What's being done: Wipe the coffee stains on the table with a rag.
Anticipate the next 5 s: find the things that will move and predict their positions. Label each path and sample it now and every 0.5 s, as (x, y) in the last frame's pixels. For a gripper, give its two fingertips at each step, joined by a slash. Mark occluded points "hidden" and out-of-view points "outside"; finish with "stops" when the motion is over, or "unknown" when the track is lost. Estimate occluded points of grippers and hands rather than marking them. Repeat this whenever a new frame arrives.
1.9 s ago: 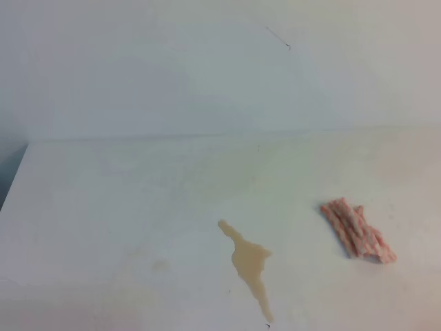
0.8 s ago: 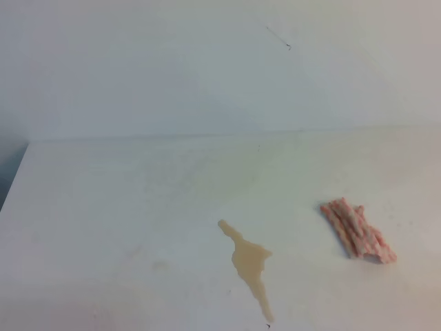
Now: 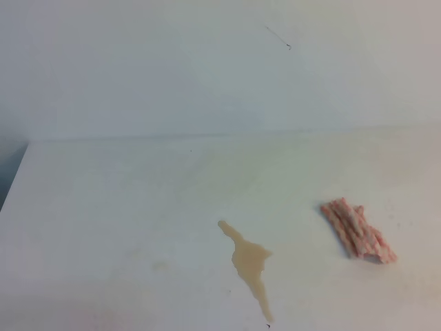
pink and white rag: (357, 231) (357, 231) (357, 231) (357, 231) (357, 231) (357, 231) (357, 231) (353, 233) (332, 244) (310, 255) (292, 275)
black robot gripper: outside outside outside outside outside outside outside (360, 207)/(354, 185) (338, 229)/(331, 213) (316, 251)/(308, 240) (298, 281)/(289, 273)

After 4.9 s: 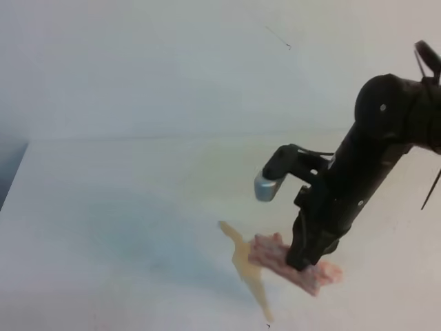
pink and white rag: (294, 264) (285, 317) (245, 272) (228, 230) (254, 227) (290, 233) (320, 237) stops
black robot gripper: (298, 269)/(289, 262) (298, 330)/(285, 318) (258, 288)/(250, 272) (226, 234)/(219, 226) (252, 213)/(255, 210) (293, 200)/(307, 201) (334, 177)/(360, 181) (379, 128)/(402, 164) outside outside outside

